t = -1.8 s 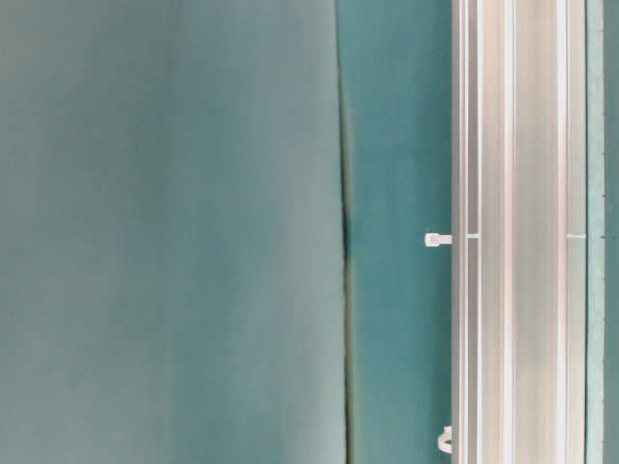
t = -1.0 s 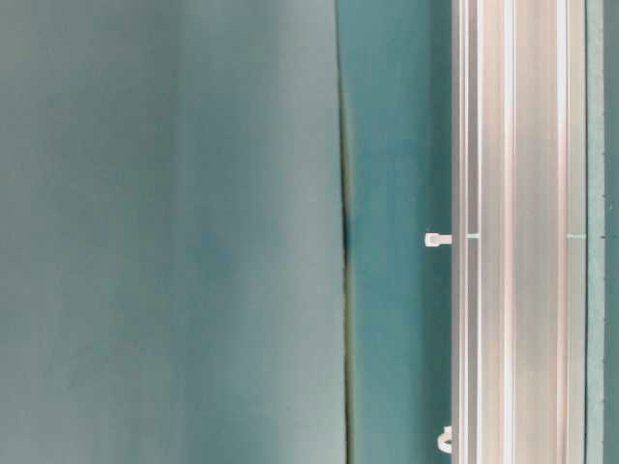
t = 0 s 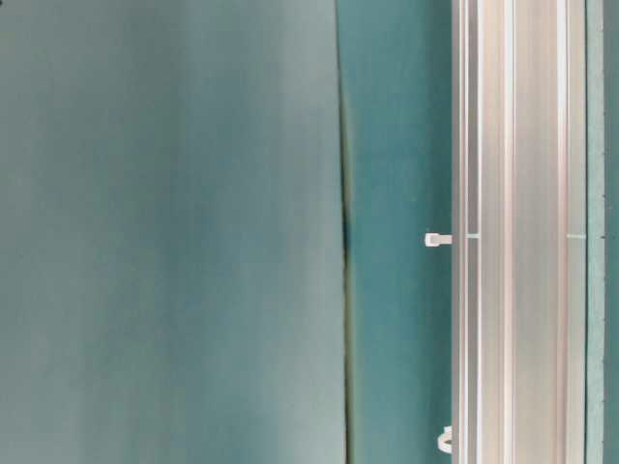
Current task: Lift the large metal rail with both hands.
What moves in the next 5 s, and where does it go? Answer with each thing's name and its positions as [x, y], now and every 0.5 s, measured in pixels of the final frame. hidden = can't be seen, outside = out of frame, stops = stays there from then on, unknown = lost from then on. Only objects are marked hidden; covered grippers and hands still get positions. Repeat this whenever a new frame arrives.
large silver metal rail: [519, 235] [519, 235] [519, 235] [519, 235] [519, 235] [519, 235] [519, 235] [519, 235] [383, 244] [182, 236] [11, 228]

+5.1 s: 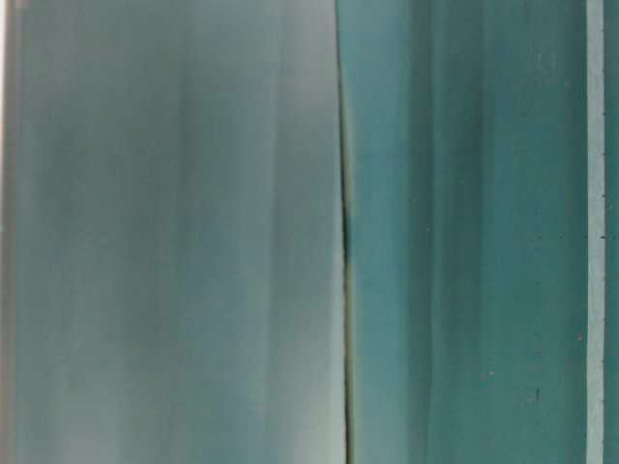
large silver metal rail: [1, 228] hidden hidden hidden [93, 216] [317, 216] [422, 232] [475, 234] [500, 234] [513, 237] [514, 237]

